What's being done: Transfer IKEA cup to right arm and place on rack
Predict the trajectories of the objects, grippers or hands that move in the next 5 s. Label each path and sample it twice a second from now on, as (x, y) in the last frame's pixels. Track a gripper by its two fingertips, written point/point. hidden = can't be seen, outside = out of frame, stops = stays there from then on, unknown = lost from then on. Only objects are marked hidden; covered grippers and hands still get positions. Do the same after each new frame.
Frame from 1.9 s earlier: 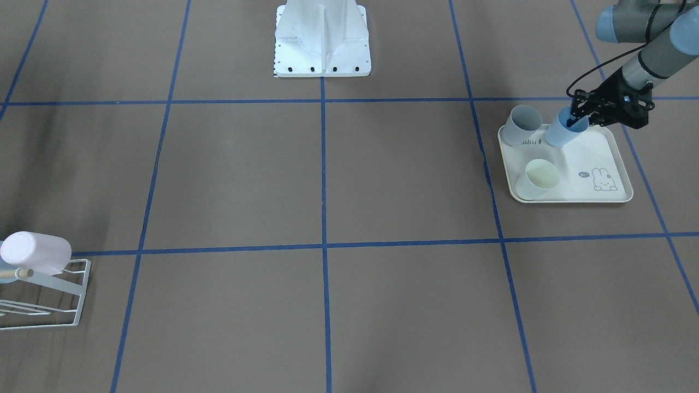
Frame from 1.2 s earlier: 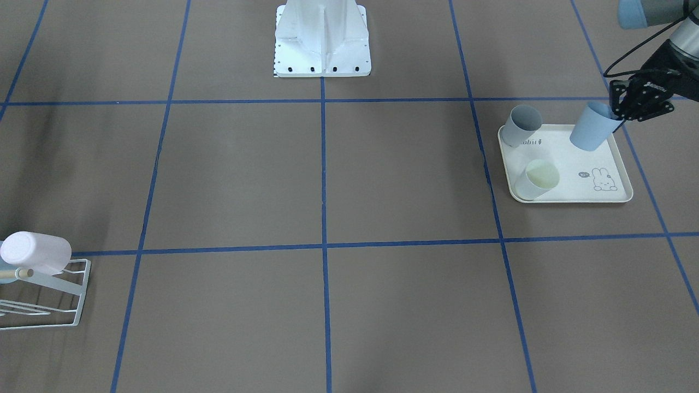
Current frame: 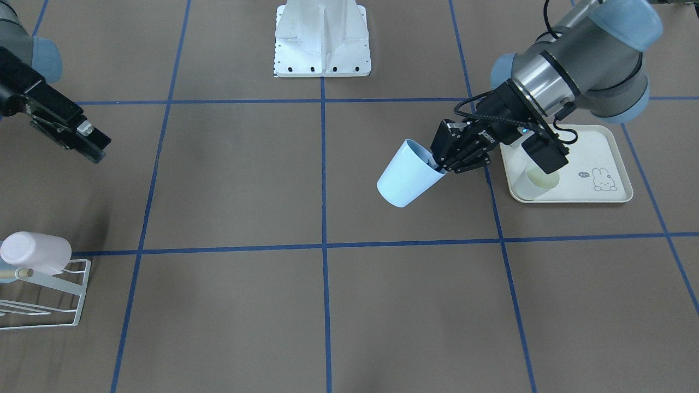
light blue cup: (410, 174) (377, 135) (356, 108) (345, 91) (334, 74) (324, 65) (318, 62) (316, 61) (314, 59) (312, 57) (308, 57)
robot's left gripper: (422, 179)/(421, 179) (372, 145)/(372, 144) (362, 113)/(362, 112) (352, 91)/(352, 91) (336, 79)/(336, 79) (323, 75)/(323, 75) (319, 73)/(319, 72) (316, 70)/(316, 69) (315, 69)/(315, 68) stops
robot's right gripper: (108, 147)/(101, 160) (197, 112)/(198, 128) (265, 63)/(272, 84) (281, 50)/(289, 72) (287, 58)/(293, 78) (292, 59)/(297, 78) stops

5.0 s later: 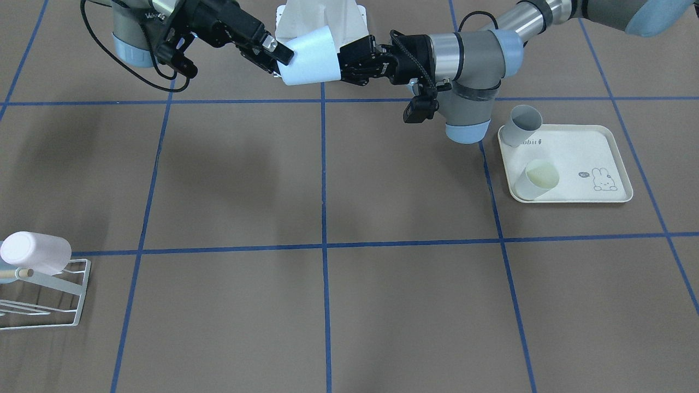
light blue cup: (309, 57) (300, 63) (292, 70) (280, 79) (181, 149) (69, 226) (6, 274) hidden hidden hidden (0, 309)
robot's left gripper: (311, 67)/(311, 66) (307, 68)/(306, 67) (311, 77)/(310, 61) (333, 93)/(333, 66) (347, 106)/(348, 80) (347, 112)/(347, 85) (347, 121)/(345, 94) (347, 126)/(345, 101) stops
robot's right gripper: (292, 61)/(297, 79) (296, 67)/(300, 80) (293, 67)/(297, 81) (266, 86)/(271, 101) (205, 147)/(199, 161) (72, 225)/(47, 229) outside outside outside outside outside

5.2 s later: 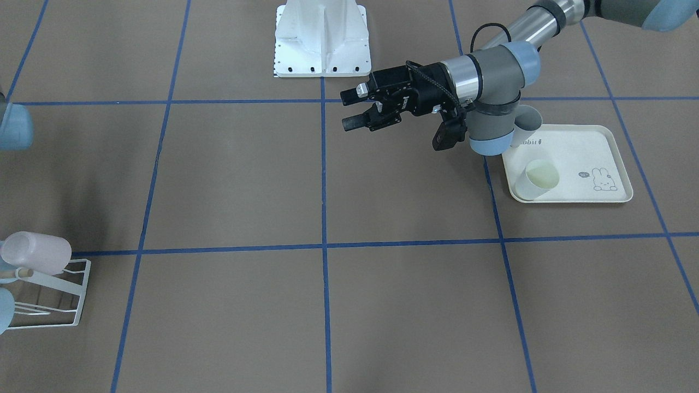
light blue cup: (0, 309) (1, 305) (8, 310) (15, 314) stops
robot's left gripper: (342, 125)/(340, 100) (342, 125)/(341, 99) (347, 128)/(346, 100) (401, 186)/(381, 148) (535, 240)/(496, 206) (619, 244)/(574, 224) (627, 232)/(582, 223) (607, 175)/(568, 165) (574, 136)/(540, 124) (556, 127)/(524, 116) (542, 126)/(527, 121)
robot's right gripper: outside outside outside outside (9, 222)/outside (48, 207)/(7, 210) (53, 205)/(13, 208) (53, 208)/(12, 209) (51, 209)/(9, 209) stops

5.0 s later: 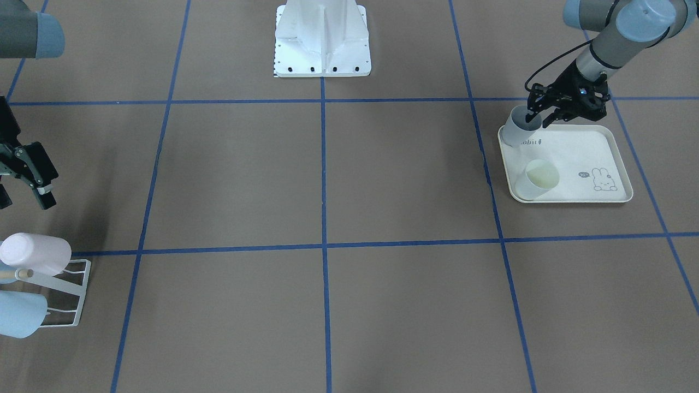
grey cup: (521, 124) (517, 120) (474, 122) (430, 124) (392, 119) (371, 89) (353, 62) (345, 51) (338, 40) (334, 33) (332, 26)
robot's left gripper: (545, 127)/(525, 120) (539, 124)/(539, 123) (541, 132)/(540, 132) (456, 140)/(455, 139) (404, 132)/(403, 131) (368, 99)/(368, 98) (355, 74)/(355, 73) (346, 64)/(347, 63) (340, 50)/(340, 49) (338, 47)/(338, 46) (337, 38)/(337, 37)
robot's right gripper: (47, 208)/(6, 208) (50, 199)/(9, 200) (111, 165)/(81, 171) (187, 125)/(168, 135) (239, 66)/(231, 83) (288, 34)/(284, 56) (305, 23)/(303, 47) (310, 21)/(308, 45) stops

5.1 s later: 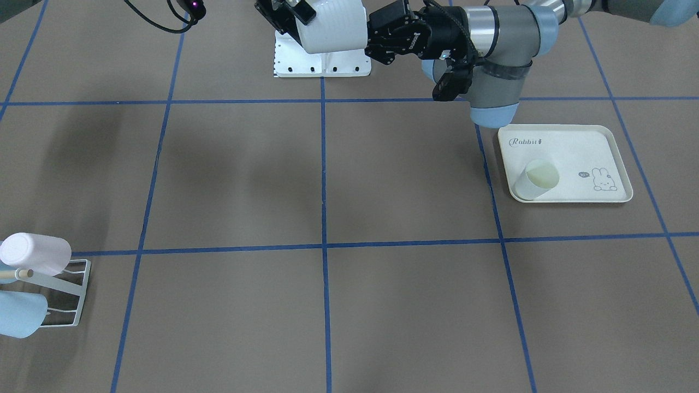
grey cup: (332, 24) (333, 23) (334, 22) (290, 61) (225, 120) (181, 158) hidden hidden hidden hidden hidden
robot's left gripper: (337, 37)/(337, 35) (337, 35)/(337, 34) (335, 35)/(336, 31) (341, 53)/(346, 18) (344, 84)/(343, 48) (345, 94)/(342, 59) (343, 100)/(339, 66) (341, 103)/(336, 70) (339, 104)/(334, 72) stops
robot's right gripper: (314, 23)/(312, 47) (314, 24)/(312, 47) (317, 33)/(315, 48) (315, 33)/(313, 49) (256, 86)/(252, 100) (110, 191)/(90, 191) outside outside outside stops

